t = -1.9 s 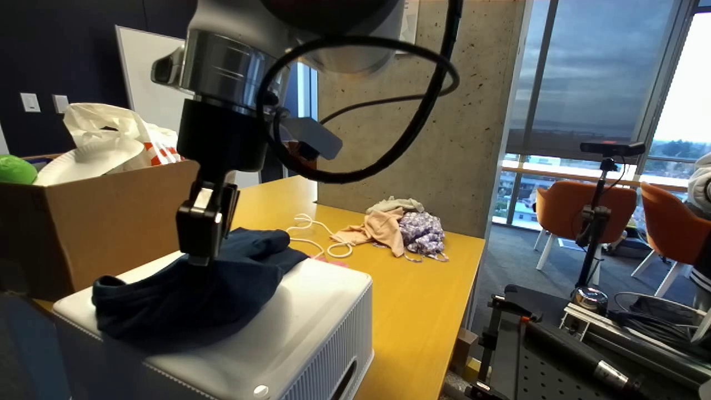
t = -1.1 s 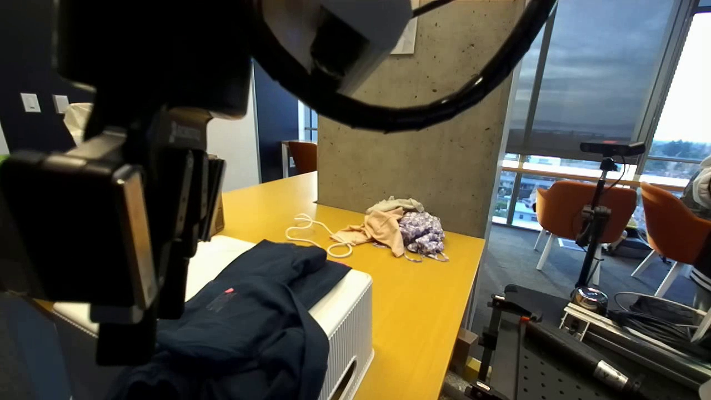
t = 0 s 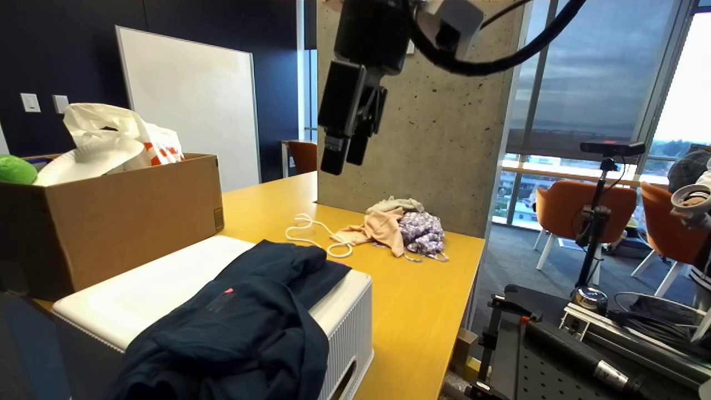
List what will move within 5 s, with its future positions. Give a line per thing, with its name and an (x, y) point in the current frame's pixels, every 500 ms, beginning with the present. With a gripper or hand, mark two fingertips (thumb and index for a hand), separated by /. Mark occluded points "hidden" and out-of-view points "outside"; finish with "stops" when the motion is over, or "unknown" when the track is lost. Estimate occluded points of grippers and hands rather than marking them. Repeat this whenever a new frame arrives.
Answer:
navy blue shirt: (231, 329) (231, 329) (231, 329) (231, 329) (231, 329) (233, 327) (239, 321) (248, 311) (259, 299) (269, 294) (272, 310)
human hand: (689, 204)/(680, 217) (695, 223)/(688, 234) (700, 231)/(694, 241) (701, 230)/(695, 240) (699, 222)/(693, 233) (694, 208)/(687, 221) (689, 194)/(681, 207) (691, 185)/(684, 198) (691, 181)/(685, 196) (692, 185)/(688, 201) (698, 184)/(696, 200)
gripper: (352, 163)/(331, 173) (346, 230)/(323, 243) (315, 269)/(289, 286) (289, 279)/(261, 298) (267, 292)/(249, 304) (255, 292)/(254, 293) (272, 239)/(271, 239) (288, 211)/(287, 211) (301, 178)/(300, 178) (309, 147)/(306, 146) (313, 198)/(310, 198)

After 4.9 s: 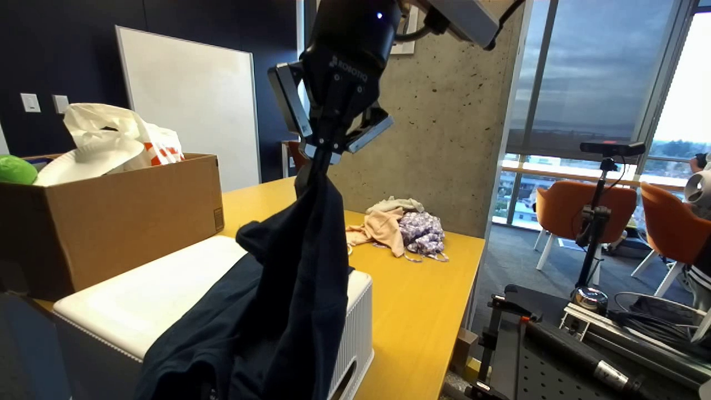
navy blue shirt: (269, 307) (281, 319) (290, 329) (280, 330) (269, 332) stops
human hand: (699, 181)/(697, 198) (696, 191)/(695, 207) (694, 199)/(694, 215) (693, 202)/(689, 217) (691, 204)/(684, 218) (687, 210)/(678, 224) (683, 216)/(673, 230) (690, 219)/(682, 233) (696, 221)/(688, 234) (694, 220)/(686, 233) (691, 219)/(683, 232)
gripper: (313, 184)/(310, 183) (339, 251)/(335, 251) (417, 273)/(414, 273) (445, 269)/(412, 270) (439, 231)/(393, 235) (431, 236)/(410, 253) (388, 206)/(370, 225) (342, 222)/(320, 241) (320, 239)/(293, 259) (315, 247)/(282, 263) (330, 232)/(298, 244)

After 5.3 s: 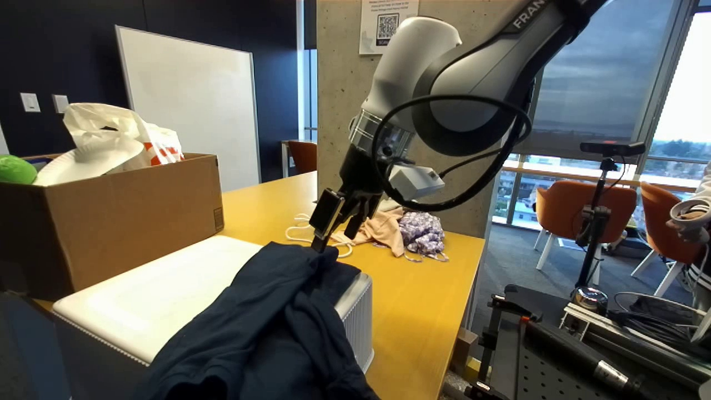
navy blue shirt: (267, 332) (267, 332) (267, 332) (267, 331) (267, 329) (262, 324) (246, 322) (238, 322) (226, 318) (220, 318) (220, 321)
human hand: (690, 218)/(681, 231) (691, 218)/(682, 232) (692, 218)/(683, 233) (690, 218)/(681, 234) (685, 219)/(675, 234) (681, 224)/(672, 239) (689, 227)/(682, 244) (694, 226)/(689, 241) (698, 233)/(696, 250) (703, 234)/(702, 249) (702, 206)/(701, 221)
gripper: (347, 238)/(317, 251) (348, 246)/(319, 259) (340, 251)/(316, 263) (330, 258)/(321, 262) (314, 246)/(313, 247) (287, 220)/(285, 221) (228, 220)/(226, 220) (156, 235)/(154, 236) (130, 217)/(128, 218) (103, 231)/(101, 232) (82, 202)/(61, 216)

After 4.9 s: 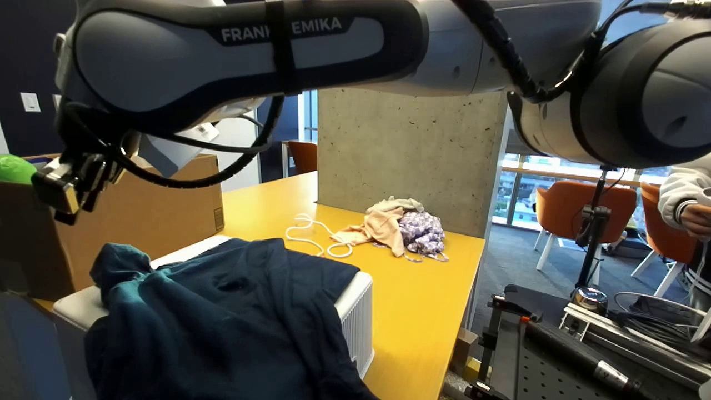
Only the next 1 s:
human hand: (703, 211)/(703, 227) (696, 171)/(688, 186) (697, 172)/(690, 188)
gripper: (85, 209)/(69, 221) (88, 145)/(35, 167) (157, 41)/(87, 34)

